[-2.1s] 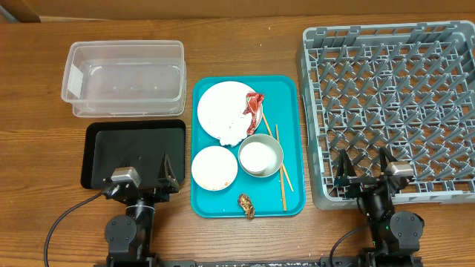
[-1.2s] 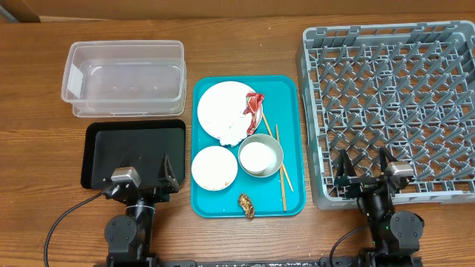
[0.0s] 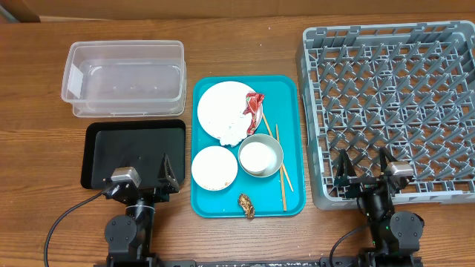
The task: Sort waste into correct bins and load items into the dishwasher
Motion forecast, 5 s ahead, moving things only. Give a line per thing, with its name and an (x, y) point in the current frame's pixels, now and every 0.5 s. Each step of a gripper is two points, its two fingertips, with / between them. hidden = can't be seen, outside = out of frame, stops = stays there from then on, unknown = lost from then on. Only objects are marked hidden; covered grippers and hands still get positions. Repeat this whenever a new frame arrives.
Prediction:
crumpled white napkin: (235, 132) (235, 132) (235, 132) (235, 132) (235, 132) (235, 132) (235, 132) (233, 134) hidden hidden (164, 80)
robot's left gripper: (129, 160)/(165, 155) (129, 160)/(165, 155) (128, 161)/(166, 157) (134, 145)/(173, 138) (130, 141)/(170, 133) (165, 90)/(200, 91) (229, 104)/(258, 111) (239, 123)/(244, 124) (232, 115)/(232, 115) (164, 70)/(166, 70) (137, 70)/(158, 66)
robot's right gripper: (343, 150)/(380, 148) (343, 150)/(379, 149) (347, 149)/(382, 152) (347, 140)/(383, 150) (344, 137)/(381, 149) stops

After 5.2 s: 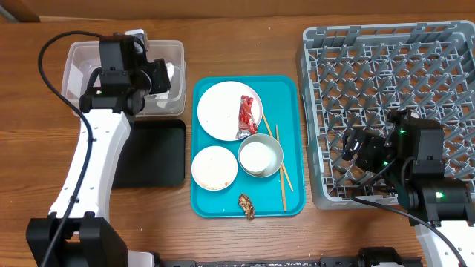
small white tissue: (218, 119) (218, 119) hidden hidden hidden (159, 91) stops
red wrapper: (246, 116) (246, 116) (246, 116) (246, 116) (246, 116) (246, 116) (246, 116) (246, 116) (247, 116) (247, 116) (230, 101)
robot's left gripper: (146, 73)/(167, 70) (200, 95)/(219, 96) (217, 121)/(233, 122) (223, 125)/(223, 125) (190, 67)/(190, 67) (157, 67)/(173, 64) (210, 80)/(230, 81) (232, 112)/(252, 116) (232, 122)/(246, 125) (237, 124)/(244, 125) (239, 125)/(239, 125)

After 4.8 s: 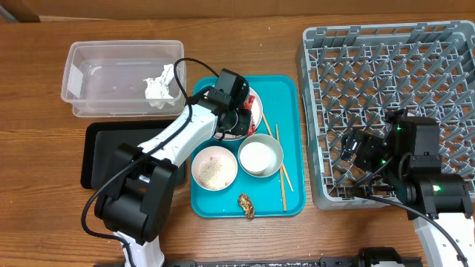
red wrapper: (247, 116) (204, 79) (170, 50) hidden (131, 83) stops
white cup: (255, 157) (255, 157) (255, 157) (255, 157) (255, 157) (255, 157) (255, 154) (253, 146) (269, 116) (287, 99) (300, 108)
robot's left gripper: (240, 125)/(241, 125) (225, 106)/(225, 106) (147, 67)/(154, 66) (153, 92)/(175, 87) (187, 120)/(211, 119) (234, 139)/(257, 146) (238, 151)/(252, 157) (241, 152)/(241, 152) (253, 98)/(253, 98) (270, 98)/(270, 98) (289, 111)/(289, 111)
robot's right gripper: (343, 140)/(379, 152) (343, 140)/(379, 152) (343, 140)/(379, 152) (343, 140)/(379, 152) (343, 140)/(379, 153) (343, 140)/(379, 153) (343, 140)/(379, 153) (343, 141)/(380, 154) (347, 120)/(382, 132) (298, 131)/(316, 120) (297, 124)/(312, 105)

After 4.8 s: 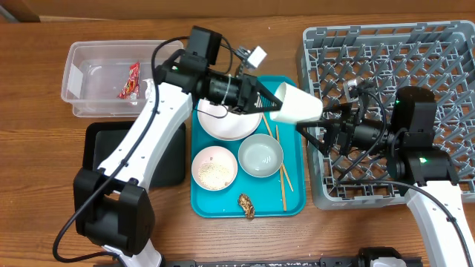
white cup: (296, 105) (307, 114) (305, 114) (306, 117) (350, 109) (427, 108) (446, 139) (444, 151) stops
robot's left gripper: (283, 106)/(283, 106) (293, 114)/(293, 114) (294, 114)/(294, 114) (285, 115)/(291, 114) (230, 120)/(242, 117) (159, 114)/(177, 108) (147, 114)/(167, 109) stops
robot's right gripper: (297, 127)/(313, 112) (298, 127)/(307, 109) (299, 128)/(305, 113) (299, 129)/(307, 118) (322, 126)/(339, 128) (419, 111)/(440, 128) (439, 136)/(457, 156) (441, 138)/(463, 161) (439, 137)/(465, 164) (445, 151)/(447, 153) (458, 144)/(460, 146)

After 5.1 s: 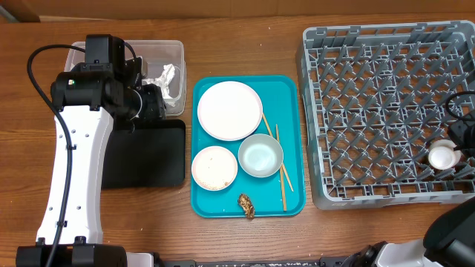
white cup: (443, 154) (443, 154) (443, 154) (444, 154) (450, 148) (449, 145) hidden hidden hidden (452, 143) (451, 144)
robot's right gripper: (458, 144)/(460, 145) (447, 154)/(447, 154) (450, 154)/(450, 155) (446, 157)/(446, 158) (459, 146)/(462, 149) (473, 135)/outside (435, 144)/(442, 152) (380, 144)/(389, 150) (337, 157)/(347, 160) (327, 165)/(336, 167) (324, 162)/(334, 164)

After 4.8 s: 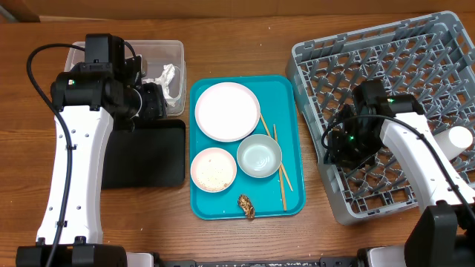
robot's left gripper: (146, 113)/(168, 108) (146, 113)/(168, 108) (146, 113)/(168, 108) (146, 113)/(168, 108) (146, 113)/(168, 108) (146, 113)/(168, 108) (146, 113)/(168, 108) (153, 115)/(175, 110) (156, 115)/(179, 111) stops
robot's right gripper: (325, 163)/(335, 165) (319, 159)/(329, 161) (316, 157)/(325, 159) (315, 156)/(325, 158) (315, 156)/(325, 158) (315, 156)/(325, 158) (315, 156)/(325, 158) (314, 156)/(325, 158) (318, 113)/(333, 114) (283, 133)/(298, 131) (276, 152)/(290, 151)

